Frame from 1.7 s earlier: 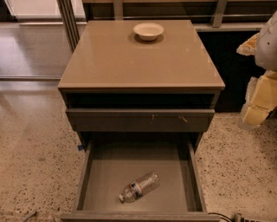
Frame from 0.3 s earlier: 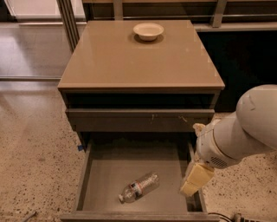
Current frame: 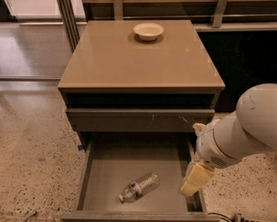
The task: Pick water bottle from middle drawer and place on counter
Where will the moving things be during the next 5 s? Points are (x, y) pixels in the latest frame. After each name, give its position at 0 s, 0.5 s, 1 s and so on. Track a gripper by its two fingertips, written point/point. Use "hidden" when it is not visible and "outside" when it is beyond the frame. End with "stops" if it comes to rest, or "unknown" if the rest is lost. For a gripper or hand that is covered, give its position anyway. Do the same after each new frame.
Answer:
gripper with yellow fingers: (184, 194)/(193, 125) (177, 202)/(187, 137) (167, 205)/(179, 146) (155, 205)/(172, 154) (151, 205)/(169, 157) (148, 199)/(160, 151) (147, 196)/(155, 149) (146, 197)/(152, 152) (143, 201)/(149, 159) (139, 202)/(146, 164) (135, 204)/(142, 170)

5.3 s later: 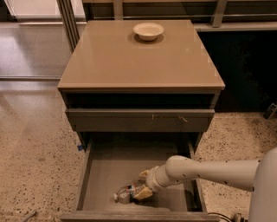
clear plastic water bottle: (137, 190) (136, 191) (135, 191) (132, 175) (128, 159) (123, 136) (117, 98) (116, 85) (119, 74) (123, 59) (130, 46)
gripper with yellow fingers: (134, 198)/(139, 176) (134, 197)/(137, 180) (134, 197)/(136, 181) (130, 181)/(132, 166) (126, 165)/(128, 151) (122, 142)/(124, 128) (116, 104)/(119, 87) (114, 91)/(118, 74) (117, 80)/(120, 62) (122, 65)/(124, 47) (129, 51)/(132, 36)

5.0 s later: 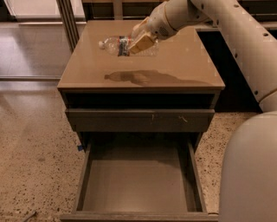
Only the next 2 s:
clear plastic water bottle: (130, 46) (134, 56) (135, 60) (135, 60) (135, 57)
gripper with yellow fingers: (129, 51)/(132, 36) (133, 60)/(135, 47) (133, 63)/(135, 52) (133, 63)/(136, 51) (134, 61)/(136, 48)

